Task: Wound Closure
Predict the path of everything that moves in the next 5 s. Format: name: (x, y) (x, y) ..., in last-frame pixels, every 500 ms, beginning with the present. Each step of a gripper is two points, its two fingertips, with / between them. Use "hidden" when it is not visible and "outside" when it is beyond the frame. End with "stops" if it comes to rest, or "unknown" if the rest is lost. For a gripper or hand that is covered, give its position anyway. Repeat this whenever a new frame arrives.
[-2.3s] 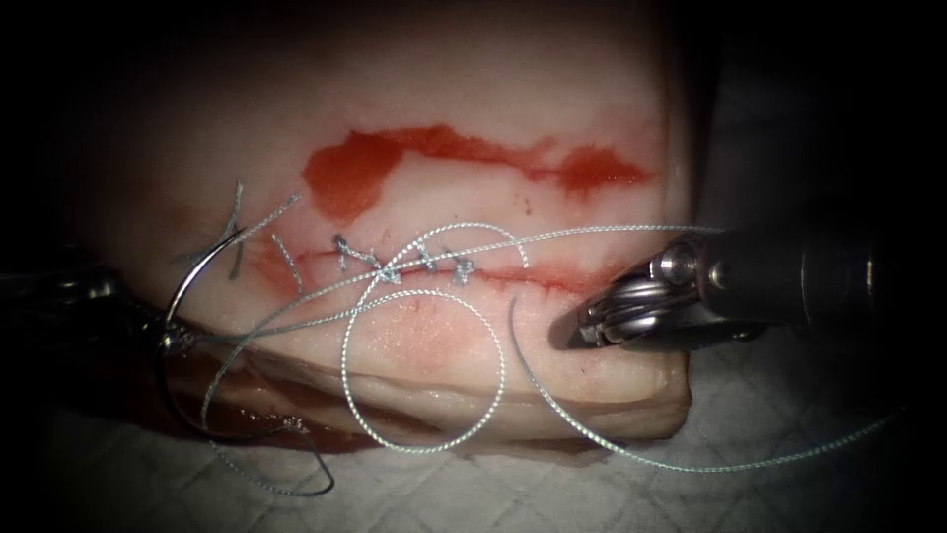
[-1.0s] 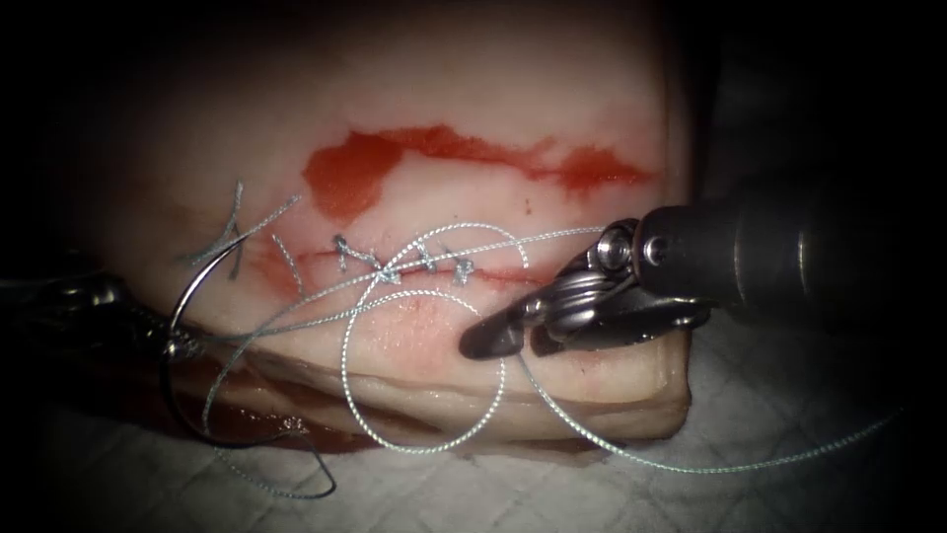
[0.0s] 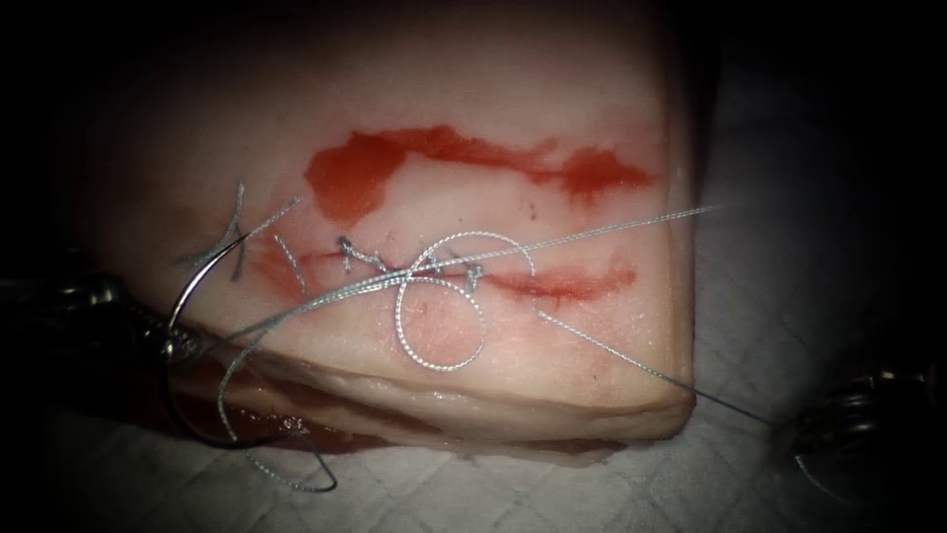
light blue braided suture thread: (466, 314) (485, 302) (469, 303) (447, 304) (447, 306) (449, 307) (463, 312) (493, 321) (511, 328) stops
right gripper: (772, 432)/(777, 440) outside outside (620, 363)/(666, 335) (517, 374)/(564, 353) (491, 375)/(523, 368) (621, 397)/(627, 404) (798, 458)/(802, 465) (887, 464)/(897, 467) (877, 426)/(903, 416) (658, 311)/(713, 281)

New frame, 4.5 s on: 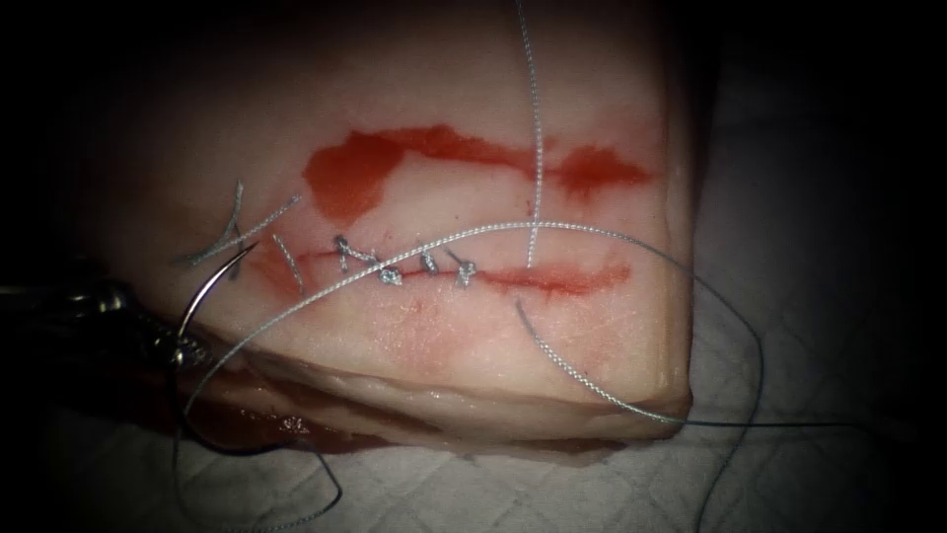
right gripper: (877, 426)/(903, 416) (658, 311)/(713, 281) (488, 358)/(533, 345) (496, 370)/(556, 326) (530, 354)/(570, 323) (573, 364)/(608, 321) (573, 355)/(608, 321) (539, 364)/(579, 327) (545, 370)/(578, 341) (578, 375)/(596, 361) (614, 407)/(622, 402)

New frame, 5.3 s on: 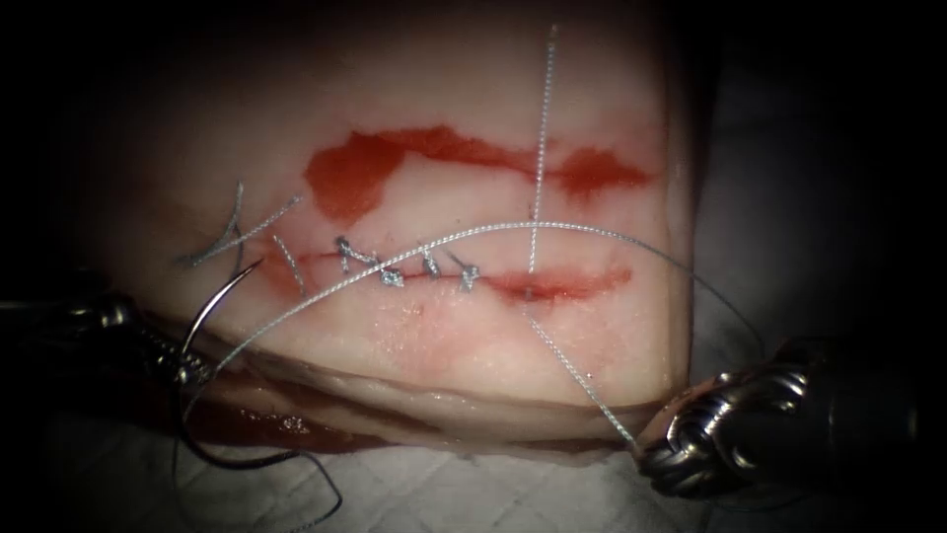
curved suture needle: (207, 370) (207, 370) (207, 370) (207, 370) (220, 378) (233, 386) (246, 394) (212, 215) (188, 139) (183, 150) (185, 160)
light blue braided suture thread: (503, 343) (506, 351) (509, 354) (509, 354) (510, 373) (510, 392) (511, 412) (486, 366) (464, 343) (447, 339) (441, 339)
left gripper: (213, 369)/(207, 381) (213, 369)/(207, 381) (213, 369)/(207, 381) (213, 369)/(207, 381) (227, 384)/(222, 397) (241, 400)/(237, 414) (254, 416)/(252, 431) (239, 233)/(240, 247) (208, 145)/(210, 157) (163, 113)/(141, 222) (233, 143)/(178, 329)
right gripper: (639, 452)/(645, 446) (672, 508)/(678, 502) (697, 514)/(703, 508) (700, 512)/(707, 505) (693, 401)/(719, 385) (686, 289)/(731, 265) (679, 178)/(743, 145) (660, 182)/(727, 148) (645, 188)/(713, 153) (634, 193)/(704, 157) (647, 186)/(716, 153)

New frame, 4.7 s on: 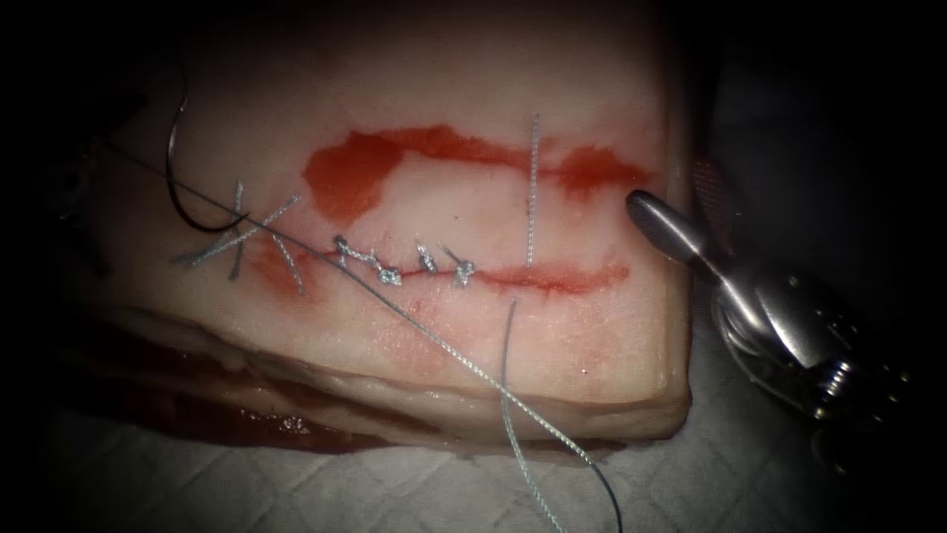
light blue braided suture thread: (441, 339) (441, 339) (441, 339) (441, 339) (441, 341) (450, 338) (474, 317) (483, 306) (480, 308) (484, 343) (488, 379)
left gripper: (144, 99)/(107, 272) (293, 172)/(226, 367) (426, 250)/(368, 416) (559, 329)/(510, 464) (620, 416)/(594, 482) (583, 395)/(577, 410) (412, 152)/(409, 167) outside outside outside (559, 187)/(500, 367)
right gripper: (630, 194)/(701, 158) (658, 181)/(725, 150) (662, 182)/(727, 151) (665, 184)/(730, 153) (666, 187)/(730, 157) (664, 190)/(728, 161) (667, 191)/(732, 161) (691, 180)/(752, 152) (724, 161)/(781, 136) stops

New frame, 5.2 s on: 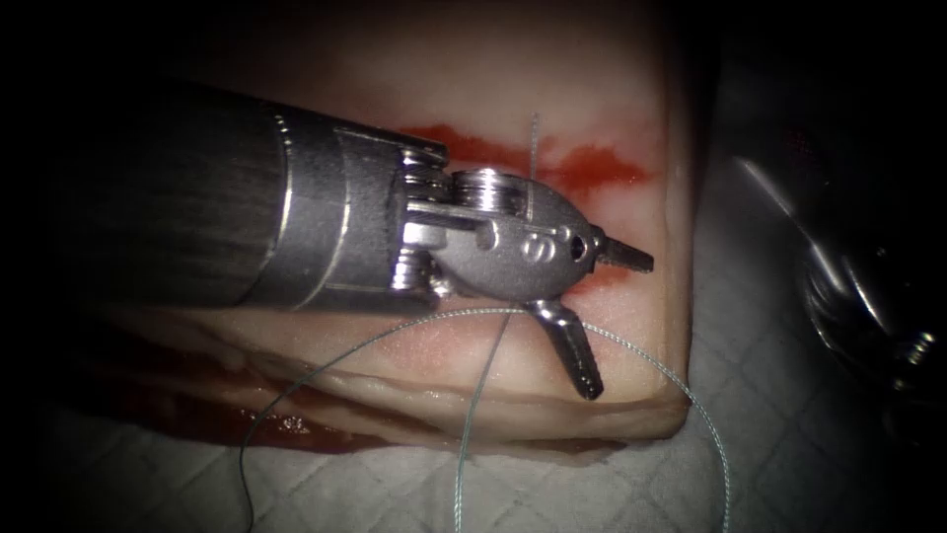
light blue braided suture thread: (488, 379) (488, 379) (496, 389) (486, 344) (481, 265) (468, 254) (459, 274) (459, 274) (459, 274) (452, 276) (440, 280)
left gripper: (653, 265)/(593, 397) (675, 339)/(642, 398) (673, 386)/(663, 398) (574, 228)/(567, 244) (338, 114)/(336, 128) (186, 87)/(197, 171) (237, 37)/(225, 133) (445, 4)/(412, 100) (594, 58)/(560, 147) (535, 130)/(512, 186) (394, 195)/(388, 220)
right gripper: (737, 157)/(798, 132) (771, 142)/(833, 123) (764, 142)/(824, 124) (750, 156)/(806, 133) (646, 243)/(695, 188) (593, 287)/(637, 213) (598, 281)/(641, 209) (596, 281)/(639, 211) (595, 282)/(638, 213) (574, 296)/(615, 221) (539, 317)/(576, 235)

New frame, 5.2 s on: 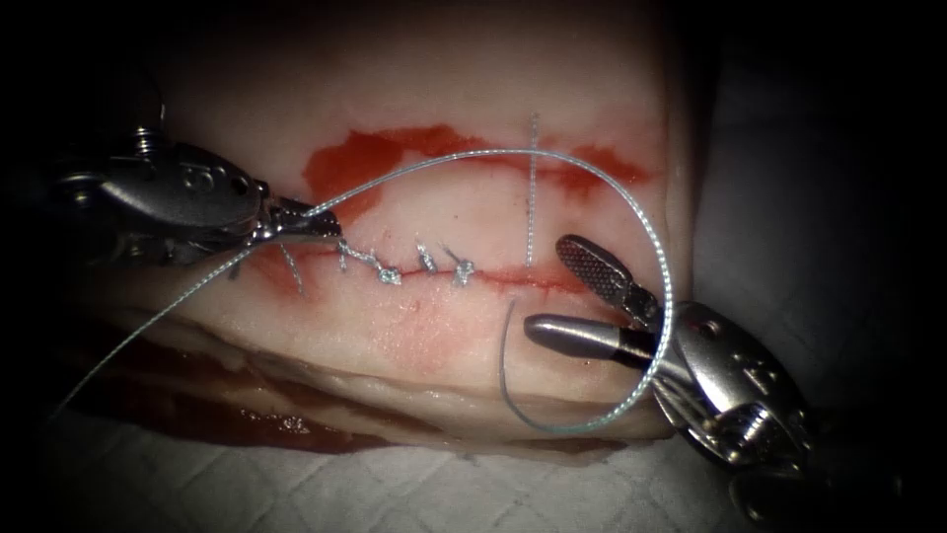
light blue braided suture thread: (435, 281) (438, 321) (441, 361) (388, 264) (385, 312) (394, 329) (414, 332) (429, 318) (429, 309) (403, 281) (382, 259)
left gripper: (337, 221)/(339, 234) (349, 335)/(347, 350) (361, 449)/(355, 466) (463, 169)/(454, 185) (451, 249)/(444, 261) (404, 338)/(398, 352) (434, 338)/(428, 351) (463, 315)/(456, 329) (465, 305)/(457, 318) (447, 192)/(439, 206) (432, 102)/(425, 116)
right gripper: (525, 326)/(561, 240) (505, 268)/(530, 218) (484, 210)/(499, 197) (364, 410)/(383, 311) (377, 378)/(413, 269) (397, 303)/(454, 212) (476, 215)/(543, 184) (513, 169)/(555, 161) (511, 150)/(546, 144) (515, 187)/(539, 182) (519, 218)/(534, 213)

